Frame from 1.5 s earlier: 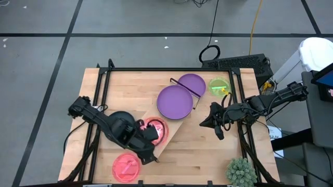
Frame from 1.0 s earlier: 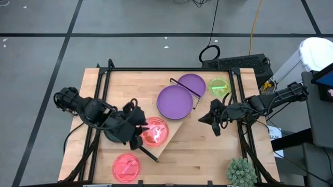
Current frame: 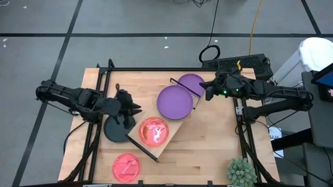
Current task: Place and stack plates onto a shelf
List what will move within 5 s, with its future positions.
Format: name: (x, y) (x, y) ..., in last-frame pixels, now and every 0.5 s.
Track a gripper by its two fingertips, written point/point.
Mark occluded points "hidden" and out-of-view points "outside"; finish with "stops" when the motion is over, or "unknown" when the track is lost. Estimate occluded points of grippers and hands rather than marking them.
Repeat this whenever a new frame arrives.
dark teal plate: (120, 126) (120, 126) (120, 126) (120, 126) (120, 126) (120, 126) (119, 125) (118, 123) (118, 123) (119, 116) (122, 104)
robot's left gripper: (141, 107)/(142, 110) (133, 110)/(134, 113) (126, 126)/(127, 130) (119, 135)/(119, 143) (120, 136)/(120, 144) (122, 139)/(122, 147) (119, 138)/(119, 143) (117, 137)/(117, 138) (117, 135)/(117, 136) (117, 130)/(117, 131) (121, 120)/(121, 121)
robot's right gripper: (199, 83)/(199, 83) (202, 84)/(202, 84) (201, 89)/(201, 89) (199, 91)/(199, 91) stops

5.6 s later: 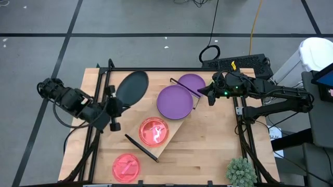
dark teal plate: (132, 90) (151, 84) (156, 95) (160, 102) (162, 95) (166, 97) (166, 98) (167, 100) (170, 97) (174, 91) (174, 94)
robot's left gripper: (131, 105)/(131, 106) (146, 101)/(146, 103) (153, 114)/(153, 115) (151, 115)/(150, 116) (152, 108)/(151, 109) (155, 110)/(155, 111) (155, 110)/(154, 111) (155, 111)/(155, 112) (162, 100)/(161, 108) (156, 84)/(158, 95) (145, 85)/(149, 93)
robot's right gripper: (197, 90)/(197, 90) (197, 90)/(197, 90) (195, 93)/(195, 93) (191, 91)/(191, 89) (186, 107)/(185, 100) (179, 112)/(177, 105) (176, 113)/(174, 107) (175, 116)/(175, 116) (176, 111)/(176, 111) (181, 105)/(181, 105) (182, 111)/(182, 111)

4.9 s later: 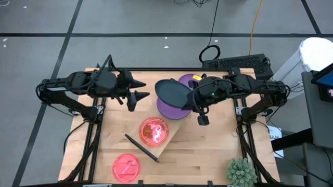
dark teal plate: (174, 94) (175, 94) (176, 92) (173, 98) (173, 99) (173, 100) (172, 99) (173, 100) stops
robot's left gripper: (146, 85)/(150, 94) (140, 87)/(145, 95) (140, 95)/(145, 103) (146, 105)/(150, 113) stops
robot's right gripper: (181, 110)/(181, 110) (182, 110)/(182, 110) (184, 110)/(184, 110) (179, 114)/(179, 114) (180, 115)/(180, 115) (180, 114)/(180, 114) (179, 114)/(179, 114) (179, 112)/(179, 112) (180, 114)/(180, 114) (179, 115)/(178, 113) (174, 101)/(174, 100)

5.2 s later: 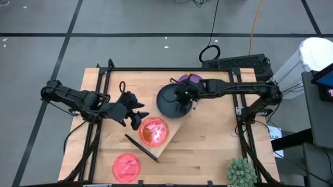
robot's right gripper: (175, 100)/(175, 100) (175, 102)/(175, 102) (175, 103)/(175, 103) (173, 100)/(173, 100) (192, 97)/(192, 97) (212, 86)/(212, 86) (215, 91)/(215, 91) (216, 97)/(218, 95) (214, 95)/(218, 93) stops

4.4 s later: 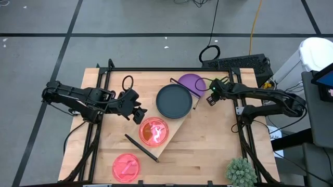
translucent green plate: (219, 87) (219, 87) (219, 87) (219, 87) (219, 86) (219, 86) (215, 80) (206, 80) (195, 85) (178, 97) (168, 111)
robot's left gripper: (141, 104)/(147, 110) (141, 105)/(147, 111) (140, 105)/(146, 111) (140, 106)/(146, 113) (140, 106)/(146, 112) (140, 102)/(146, 108) (140, 100)/(146, 106) (140, 100)/(146, 106) (139, 99)/(145, 106) (135, 103)/(141, 110) (133, 110)/(139, 117)
robot's right gripper: (212, 95)/(216, 92) (212, 96)/(216, 94) (214, 97)/(217, 95) (214, 96)/(215, 94) (214, 95)/(214, 95) (214, 92)/(214, 92) (212, 84)/(212, 84) (206, 83)/(206, 83) (197, 91)/(197, 91) (180, 105)/(180, 105) (169, 121)/(169, 121)

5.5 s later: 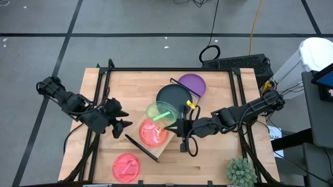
translucent green plate: (162, 115) (156, 129) (158, 132) (157, 131) (156, 129) (155, 128) (153, 128) (152, 127) (153, 129) (153, 131) (153, 131)
robot's right gripper: (165, 128)/(165, 128) (158, 140)/(158, 140) (160, 145)/(160, 145) (159, 143)/(159, 143) (157, 143)/(157, 143) (157, 140)/(157, 140) (154, 141)/(154, 141) (155, 139)/(155, 139) (155, 139)/(155, 139) (155, 140)/(155, 135) (177, 116)/(178, 112)

